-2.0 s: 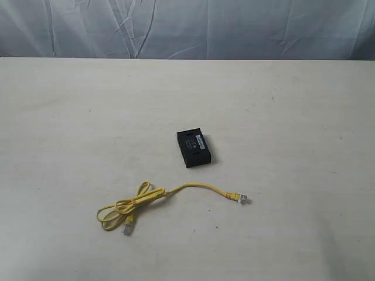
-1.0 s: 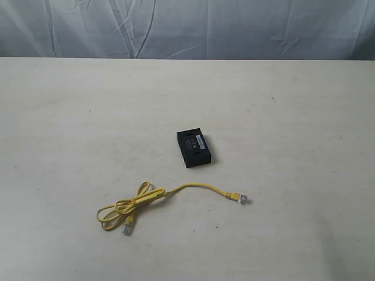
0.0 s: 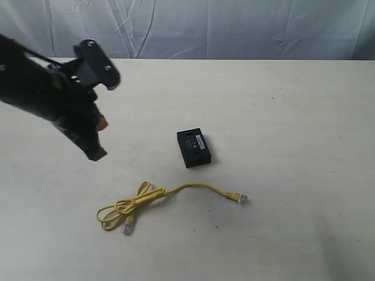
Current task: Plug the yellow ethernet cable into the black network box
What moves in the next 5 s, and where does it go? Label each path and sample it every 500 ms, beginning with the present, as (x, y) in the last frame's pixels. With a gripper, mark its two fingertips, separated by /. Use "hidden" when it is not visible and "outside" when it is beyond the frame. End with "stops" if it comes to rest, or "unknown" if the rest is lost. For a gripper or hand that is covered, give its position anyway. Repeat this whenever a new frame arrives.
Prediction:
yellow ethernet cable: (150, 200) (150, 200) (150, 200) (148, 200) (142, 201) (137, 202) (88, 207) (72, 210) (75, 207) (82, 203) (70, 201)
robot's left gripper: (98, 127)/(98, 127) (187, 158)/(187, 158) (217, 174)/(213, 184) (218, 182)/(212, 198) (215, 192)/(214, 195) (207, 187)/(206, 189) (144, 167)/(144, 169) (130, 166)/(130, 167) (132, 163)/(132, 165) (139, 159)/(139, 161) (118, 152)/(118, 154)
robot's right gripper: outside outside outside outside outside outside outside outside outside (251, 109)/(251, 109) (191, 112)/(191, 112)

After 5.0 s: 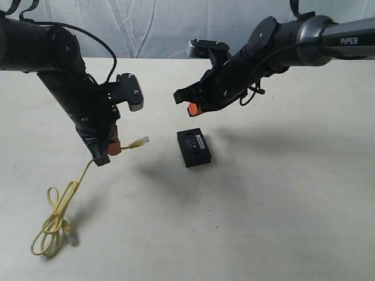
yellow ethernet cable: (70, 201) (72, 202) (74, 203) (76, 204) (88, 211) (100, 218) (103, 218) (103, 215) (104, 219) (108, 214) (109, 212)
black network box: (194, 148) (195, 151) (196, 155) stops
robot's left gripper: (118, 152)/(118, 154) (120, 148)/(120, 150) (121, 148)/(121, 149) (128, 156)/(128, 157) (152, 179)/(153, 181) (156, 177)/(157, 179) (151, 169)/(151, 171) (148, 174)/(149, 175) (154, 179)/(154, 181) (156, 174)/(156, 176) (156, 172)/(157, 173)
robot's right gripper: (191, 112)/(191, 112) (184, 129)/(184, 129) (185, 127)/(185, 127) (212, 143)/(212, 143) (207, 148)/(207, 148) (206, 149)/(206, 149) (206, 149)/(206, 149) (206, 149)/(206, 149) (206, 149)/(206, 149) (206, 149)/(206, 149) (202, 149)/(202, 149)

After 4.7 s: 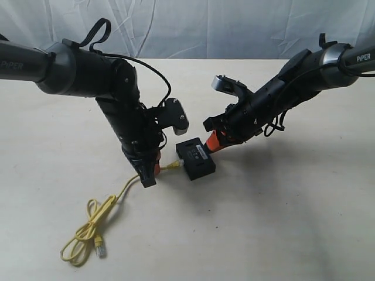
robot's left gripper: (156, 173)/(156, 175) (156, 171)/(156, 173) (159, 169)/(159, 170) (158, 168)/(159, 172) (155, 151)/(158, 161) (78, 94)/(79, 94) outside outside outside outside outside
robot's right gripper: (205, 150)/(205, 150) (202, 151)/(202, 151) (214, 145)/(214, 145) (212, 146)/(212, 146) (221, 135)/(221, 135) (280, 112)/(280, 112) outside outside outside outside outside

